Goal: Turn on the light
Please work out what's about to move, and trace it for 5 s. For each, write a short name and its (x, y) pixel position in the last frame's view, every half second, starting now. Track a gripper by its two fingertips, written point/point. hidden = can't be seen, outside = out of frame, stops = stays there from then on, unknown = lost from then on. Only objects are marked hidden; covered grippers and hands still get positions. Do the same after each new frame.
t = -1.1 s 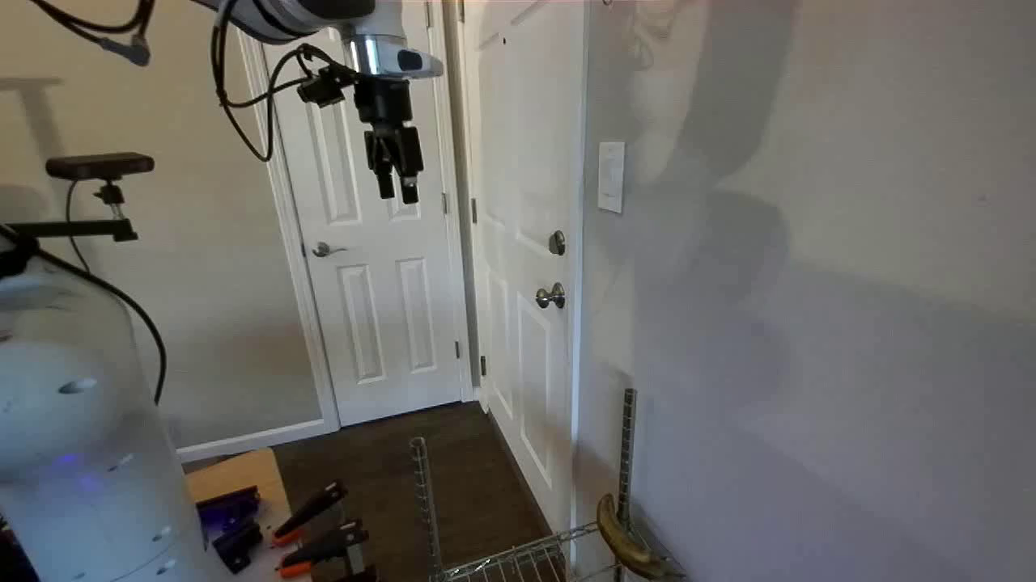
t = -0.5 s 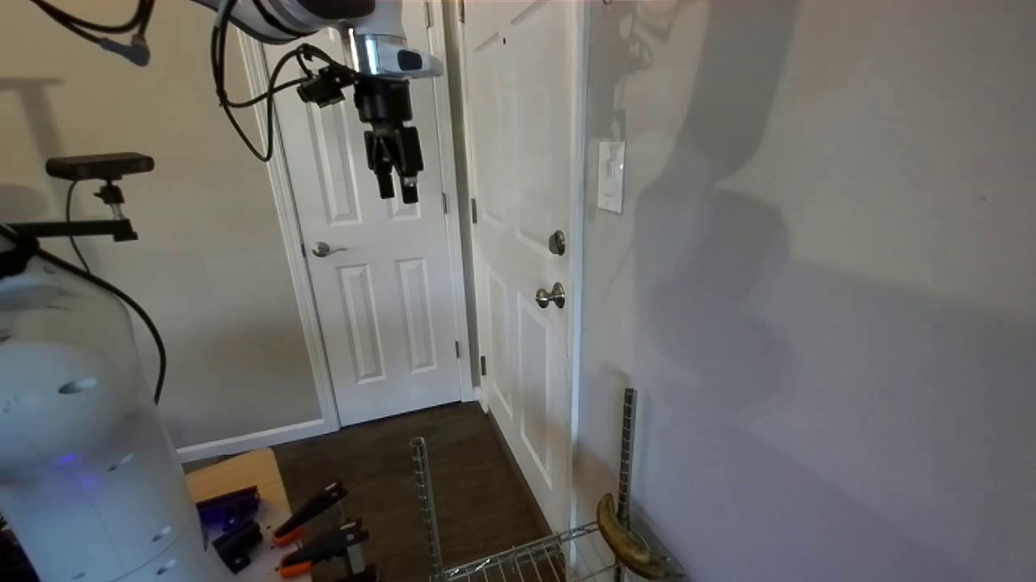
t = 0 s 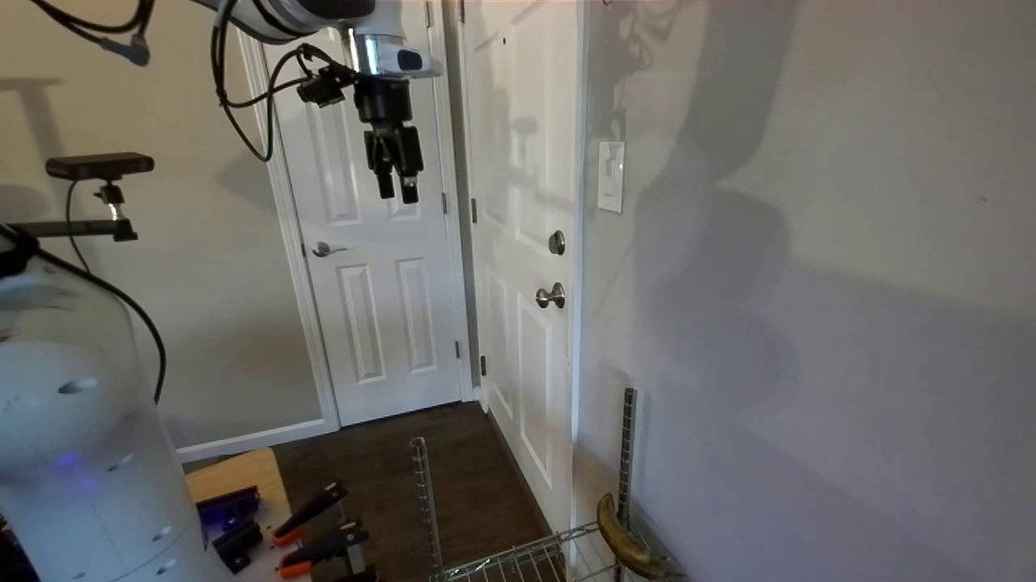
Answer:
gripper: (412, 203)/(391, 200) (412, 205)/(392, 201) (436, 214)/(413, 213) (464, 188)/(437, 195) (482, 177)/(453, 186) (522, 187)/(492, 195) (543, 176)/(516, 186) (564, 173)/(538, 184) (575, 169)/(548, 180) (586, 175)/(559, 185) (591, 179)/(563, 188)

